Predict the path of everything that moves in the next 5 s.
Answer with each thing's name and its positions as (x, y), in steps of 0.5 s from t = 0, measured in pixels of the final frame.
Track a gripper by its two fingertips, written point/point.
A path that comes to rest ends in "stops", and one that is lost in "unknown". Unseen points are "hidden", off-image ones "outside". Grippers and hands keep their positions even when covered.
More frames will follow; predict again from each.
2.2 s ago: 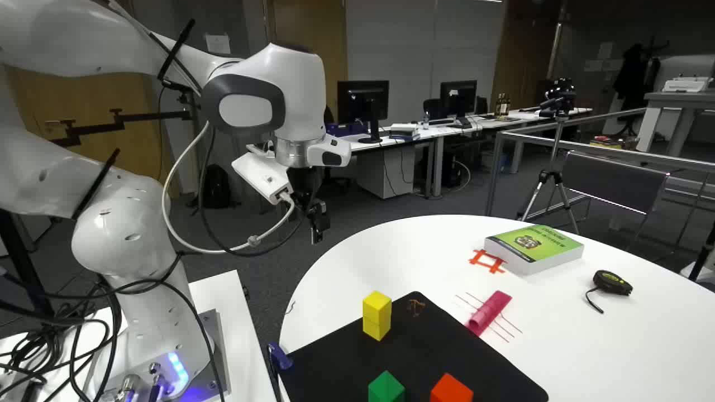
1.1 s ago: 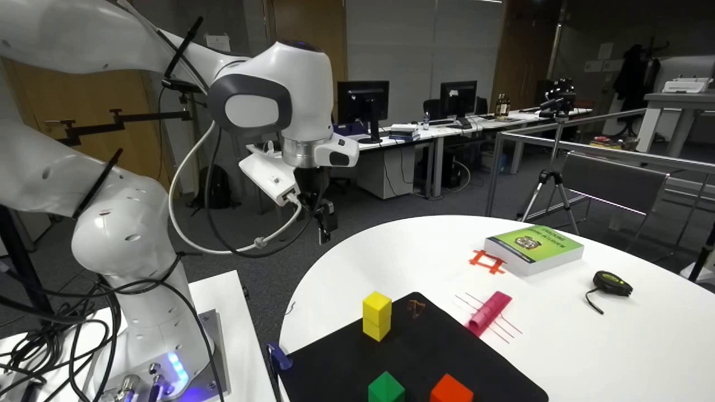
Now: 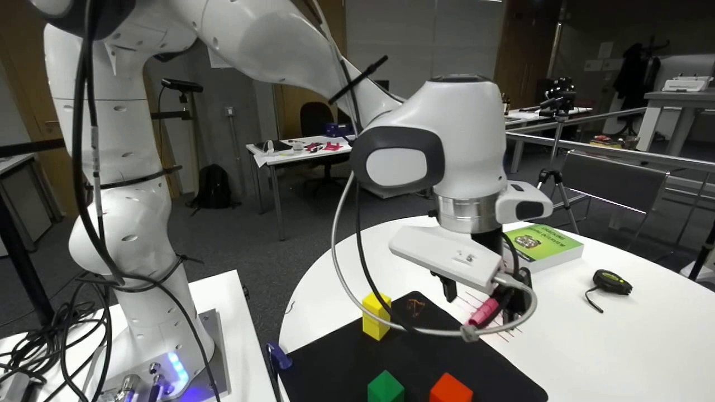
red block: (451, 392) (451, 392) (451, 392) (451, 392) (451, 392) (451, 392) (451, 392) (451, 392) (453, 394) (452, 385) (444, 331)
gripper: (509, 330)/(455, 304) (522, 349)/(468, 322) (493, 359)/(445, 330) (486, 378)/(437, 348) (481, 394)/(433, 362) outside/(434, 375) (482, 399)/(434, 369) outside/(435, 379) outside/(438, 391) outside/(443, 388) (457, 335)/(433, 322)

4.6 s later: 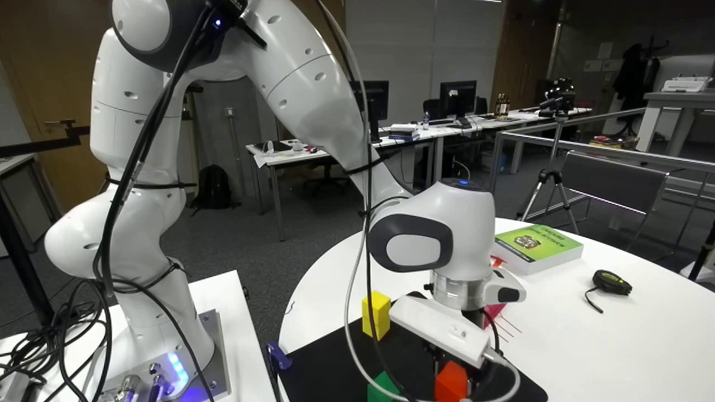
red block: (451, 382) (442, 318) (440, 322) (438, 328) (436, 333) (439, 343) (445, 352) stops
gripper: (471, 397)/(442, 379) (454, 322)/(432, 310) (449, 319)/(430, 305) (448, 331)/(430, 317) (444, 339)/(426, 324) (449, 347)/(430, 333) (454, 356)/(435, 341) (456, 359)/(431, 341) (465, 361)/(431, 337) (473, 380)/(432, 353) outside/(428, 378)

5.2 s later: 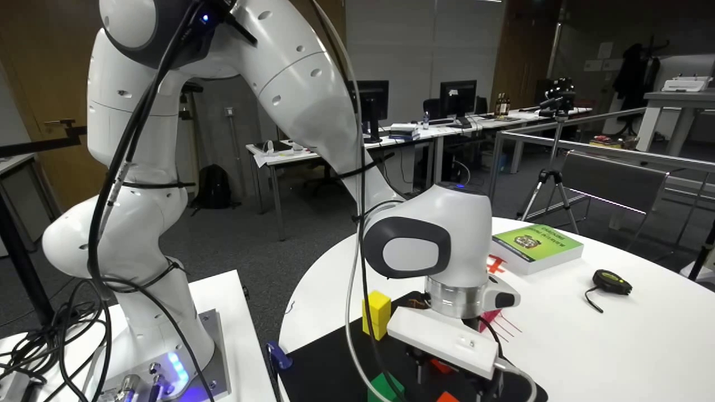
red block: (447, 401) (447, 401) (447, 401) (447, 401) (447, 401) hidden (459, 393) (451, 336) (439, 314) (442, 330) (439, 333)
gripper: outside/(425, 384) outside/(424, 377) outside/(427, 386) outside/(433, 391) outside/(438, 397) outside outside/(452, 390) (471, 337)/(448, 324) (455, 315)/(437, 303) (459, 331)/(440, 318) (455, 337)/(436, 323)

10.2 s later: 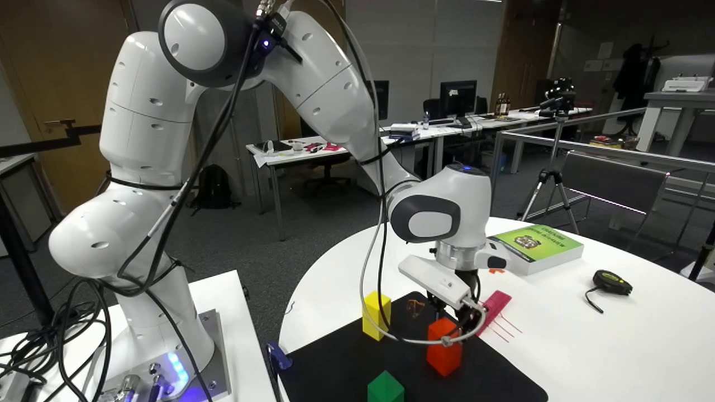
gripper: (461, 341)/(441, 327) (465, 345)/(432, 320) (455, 339)/(420, 313) (428, 330)/(393, 304) (412, 371)/(376, 338) (421, 370)/(386, 338) (417, 387)/(384, 357) (405, 390)/(376, 360) outside/(375, 375) outside/(381, 393) (407, 389)/(385, 373)

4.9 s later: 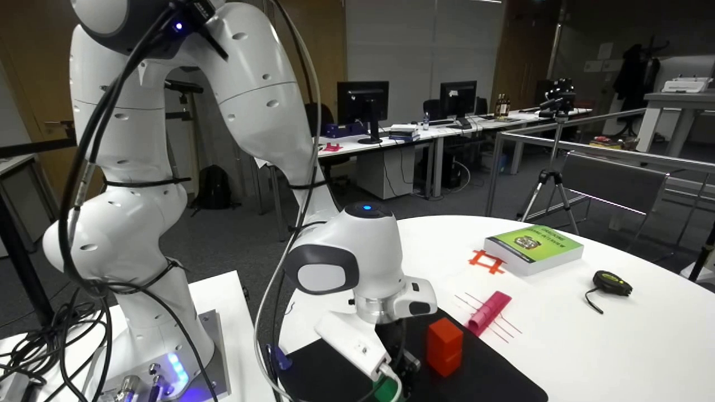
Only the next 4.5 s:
green block: (388, 389) (396, 337) (406, 296) (421, 299) (430, 307) (430, 309) (426, 308) (423, 309) (428, 307) (436, 304)
gripper: (405, 395)/(384, 379) (410, 341)/(389, 326) (419, 300)/(398, 288) (433, 303)/(412, 291) (444, 314)/(425, 301) (444, 315)/(424, 301) (438, 314)/(420, 299) (433, 318)/(416, 302) (439, 316)/(421, 301) (448, 314)/(430, 299)

